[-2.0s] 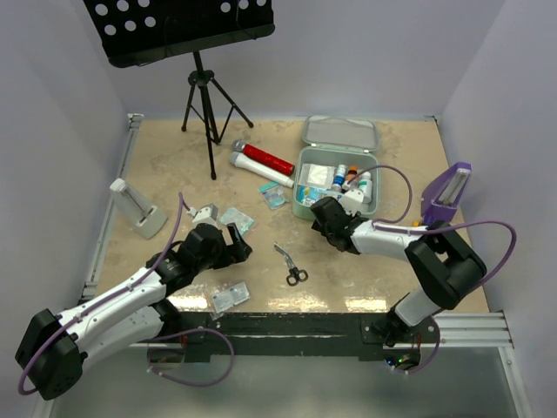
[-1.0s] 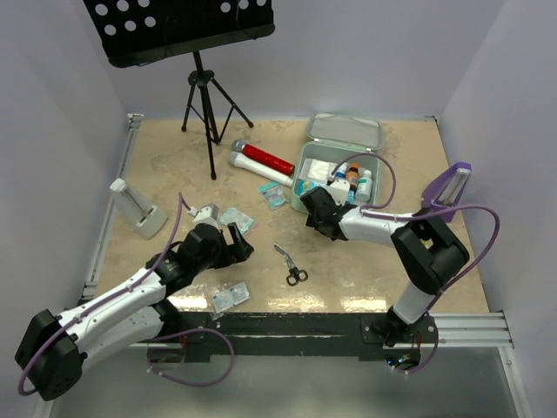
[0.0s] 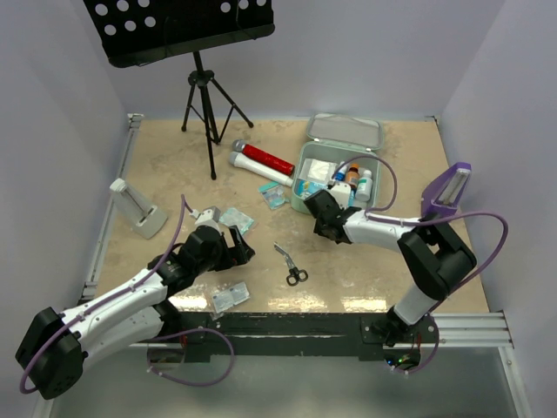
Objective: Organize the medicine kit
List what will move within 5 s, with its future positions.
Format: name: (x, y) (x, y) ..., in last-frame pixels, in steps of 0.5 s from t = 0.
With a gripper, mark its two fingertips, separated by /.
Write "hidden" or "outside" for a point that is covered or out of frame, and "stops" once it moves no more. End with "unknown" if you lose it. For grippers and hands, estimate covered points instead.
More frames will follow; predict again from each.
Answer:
blue printed swab packet: (320, 192) (324, 193) (324, 193) (324, 193) (324, 193) (324, 193) (324, 193) hidden hidden (323, 203) (323, 203)
robot's left gripper: (229, 257)/(253, 251) (229, 258)/(253, 253) (228, 258)/(252, 252) (228, 259)/(253, 253) (228, 258)/(253, 253) (226, 256)/(252, 250) (223, 249)/(249, 243) (222, 247)/(248, 241) (215, 243)/(240, 235) (210, 246)/(235, 237) (210, 248)/(235, 239)
robot's right gripper: (322, 227)/(330, 228) (317, 191)/(325, 193) (338, 176)/(346, 178) (337, 177)/(345, 178) (336, 178)/(346, 180) (338, 184)/(348, 185) (321, 198)/(330, 199) (294, 203)/(304, 204) (263, 193)/(279, 191) (262, 203)/(275, 200) (268, 204)/(270, 204)

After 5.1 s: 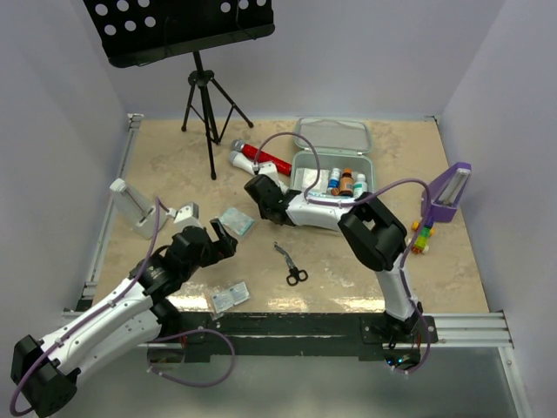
small clear bag with teal header: hidden (278, 162) (303, 177) (305, 178) hidden hidden (307, 177) stops
clear bag of white wipes: (230, 297) (230, 297) (230, 297) (230, 297) (230, 297) (230, 297) (230, 297) (230, 297) (229, 298) (228, 299) (244, 276)
robot's left gripper: (210, 249)/(235, 240) (213, 249)/(237, 241) (214, 251)/(239, 243) (214, 253)/(239, 244) (214, 254)/(239, 245) (214, 254)/(239, 246) (211, 251)/(237, 243) (208, 240)/(233, 228) (197, 242)/(221, 228) (197, 249)/(221, 235) (199, 248)/(223, 235)
robot's right gripper: (270, 207)/(270, 206) (283, 168)/(283, 167) (313, 179)/(314, 179) (308, 185)/(309, 185) (304, 178)/(305, 178) (298, 170)/(310, 174) (311, 171)/(324, 174) (286, 216)/(300, 212) (242, 281)/(256, 269) (236, 296)/(246, 286) (248, 285)/(248, 285)

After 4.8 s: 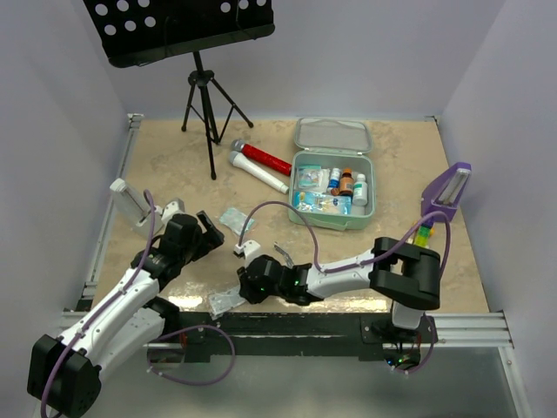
clear bag of white wipes: (227, 300) (265, 247) (303, 193) (309, 189) (306, 198) (307, 200) (308, 201) (309, 201) stops
robot's left gripper: (198, 249)/(222, 235) (200, 248)/(224, 234) (205, 248)/(228, 236) (208, 250)/(231, 238) (211, 249)/(233, 237) (210, 250)/(233, 239) (211, 251)/(234, 240) stops
robot's right gripper: (241, 292)/(244, 290) (261, 257)/(261, 257) (327, 182)/(327, 182) (326, 195)/(326, 195) (320, 198)/(321, 198) (314, 206)/(323, 204) (317, 187)/(321, 187) (313, 202)/(315, 202) (288, 194)/(301, 191) (275, 259)/(294, 250) (280, 254)/(296, 247)

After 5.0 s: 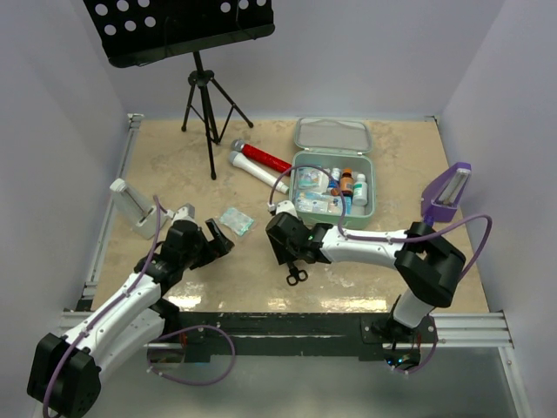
black-handled scissors: (292, 266) (292, 266) (292, 266) (292, 266) (293, 266) (294, 263) (298, 243) (324, 197) (326, 189) stops
robot's right gripper: (280, 254)/(296, 247) (280, 257)/(292, 250) (281, 257)/(291, 251) (283, 257)/(290, 252) (285, 255)/(288, 254) (290, 256)/(292, 255) (284, 230)/(287, 229) (320, 178)/(323, 178) (326, 174)/(329, 173) (326, 178)/(329, 178) (322, 180)/(328, 180)

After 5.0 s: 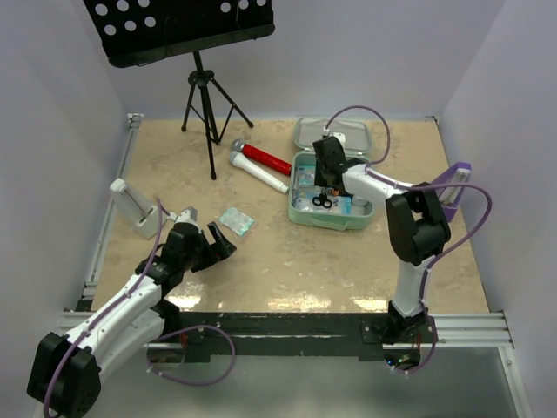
mint green medicine case: (332, 173) (332, 173) (331, 178) (328, 184) (326, 187) (323, 189) (320, 191) (317, 191) (317, 191) (317, 191) (326, 198)
white microphone: (258, 172) (258, 172) (258, 172) (256, 174) (256, 175) (254, 175) (251, 177) (246, 179) stops
small clear bag with teal header: (308, 177) (308, 177) (306, 183) (303, 188) (301, 192) (300, 195) (296, 193) (292, 189) (292, 186) (292, 186) (301, 188)
clear bag of white wipes: (312, 203) (312, 203) (309, 207) (309, 214) (310, 219) (308, 222) (299, 219) (290, 216) stops
black-handled scissors: (323, 192) (323, 192) hidden hidden hidden (318, 210) (307, 210) (298, 209) stops
brown bottle with orange cap: hidden hidden (346, 185) (342, 190) (341, 193) (339, 196) (333, 201) (326, 204) (323, 205) (323, 205) (325, 213)
white bottle with green label: hidden hidden (359, 192) (357, 196) (356, 198) (354, 201) (346, 209) (338, 215) (333, 216) (332, 219) (332, 226)
small blue and white bottle: hidden hidden hidden hidden hidden (326, 195) (321, 198) (315, 199) (313, 199) (313, 199) (317, 205)
blue printed swab packet: (323, 203) (323, 203) hidden hidden hidden (320, 221) (311, 222) (301, 220) stops
robot's left gripper: (212, 258)/(234, 247) (212, 258)/(235, 248) (215, 258)/(237, 248) (222, 258)/(243, 248) (235, 251)/(255, 243) (248, 252)/(268, 246) (266, 250)/(285, 246) (267, 237)/(286, 233) (251, 234)/(275, 228) (263, 233)/(287, 223) (273, 221)/(282, 219)
robot's right gripper: (321, 180)/(329, 180) (329, 180)/(338, 181) (316, 213)/(323, 212) (295, 226)/(304, 226) (362, 158)/(377, 166) (358, 186)/(373, 194) (355, 203)/(364, 207) (332, 221)/(341, 225) (326, 218)/(340, 222) (322, 206)/(337, 208) (324, 206)/(338, 207)

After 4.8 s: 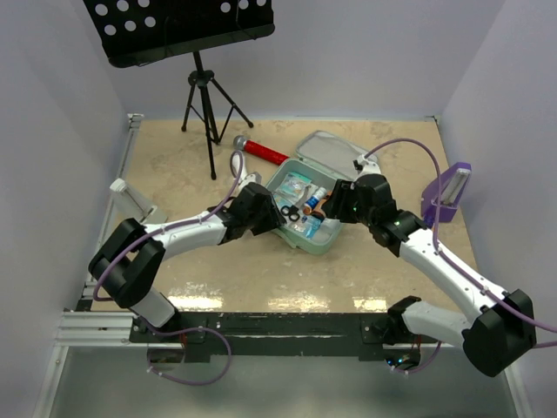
mint green medicine case: (319, 192) (342, 211) (333, 215) (330, 217) (327, 218) (327, 218) (327, 218) (327, 218) (327, 218) (327, 218) (319, 218)
small clear bag with teal header: (294, 185) (315, 195) (315, 198) (312, 198) (310, 198) (310, 198) (310, 198) (312, 198) (312, 198) (312, 198) (300, 198)
clear bag of white wipes: (286, 212) (292, 212) (286, 205) (282, 202) (278, 200) (278, 200) (278, 200) (278, 200) (278, 200) (278, 200) (267, 204)
pale teal plaster packet: hidden (237, 220) (237, 220) (237, 220) (237, 220) (237, 220) (236, 221) (232, 220) (227, 208) (228, 210) (228, 216)
black-handled scissors: (295, 206) (303, 213) (299, 211) (294, 209) (291, 208) (291, 208) (291, 208) (291, 208) (291, 208) (291, 208) (280, 211)
brown bottle with orange cap: (324, 206) (329, 229) (321, 231) (314, 231) (308, 232) (308, 232) (308, 232) (308, 232) (308, 232) (308, 232) (299, 233)
white bottle with green label: (332, 220) (334, 239) (319, 243) (309, 243) (302, 243) (302, 243) (302, 243) (302, 243) (302, 243) (302, 243) (295, 244)
small blue and white bottle: (315, 199) (323, 218) (316, 219) (313, 220) (310, 221) (310, 221) (310, 221) (310, 221) (310, 221) (310, 221) (300, 222)
blue printed swab packet: (297, 219) (298, 227) (287, 221) (281, 220) (276, 219) (276, 219) (276, 219) (276, 219) (276, 219) (276, 219) (266, 222)
robot's left gripper: (273, 226)/(285, 222) (274, 219)/(282, 219) (266, 207)/(272, 208) (251, 207)/(265, 209) (213, 213)/(238, 205) (209, 232)/(228, 218) (216, 219)/(224, 213) (221, 218)/(221, 218) (214, 196)/(214, 196) (218, 204)/(218, 204) (220, 208)/(220, 208)
robot's right gripper: (323, 206)/(337, 207) (324, 206)/(338, 207) (324, 206)/(338, 207) (324, 206)/(338, 206) (324, 205)/(338, 205) (324, 204)/(338, 204) (324, 205)/(338, 206) (325, 204)/(339, 206) (344, 192)/(361, 198) (332, 196)/(350, 199) (322, 200)/(337, 201)

